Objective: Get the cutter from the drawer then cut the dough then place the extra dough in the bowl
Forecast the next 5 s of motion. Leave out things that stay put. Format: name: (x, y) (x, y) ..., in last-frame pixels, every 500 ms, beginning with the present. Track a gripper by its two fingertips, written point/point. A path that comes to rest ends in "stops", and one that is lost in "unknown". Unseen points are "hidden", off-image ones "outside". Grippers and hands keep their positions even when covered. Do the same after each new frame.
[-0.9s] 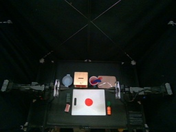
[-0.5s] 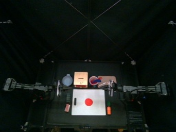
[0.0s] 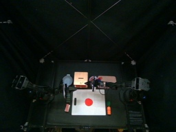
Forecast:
wooden drawer with red front: (81, 82) (81, 82) (81, 82) (81, 82) (81, 82) (81, 82) (81, 82) (81, 82) (81, 83) (81, 84) (81, 86)
left gripper: (77, 89)/(77, 90) (81, 89)/(82, 91) (81, 89)/(82, 90) (81, 88)/(82, 90) (81, 88)/(82, 89) (81, 87)/(82, 89) (81, 87)/(81, 88) (81, 87)/(81, 88) (81, 88)/(81, 88) (82, 89)/(83, 90) (83, 91)/(83, 92)
right gripper: (84, 84)/(84, 83) (78, 80)/(78, 79) (78, 80)/(78, 78) (78, 80)/(78, 78) stops

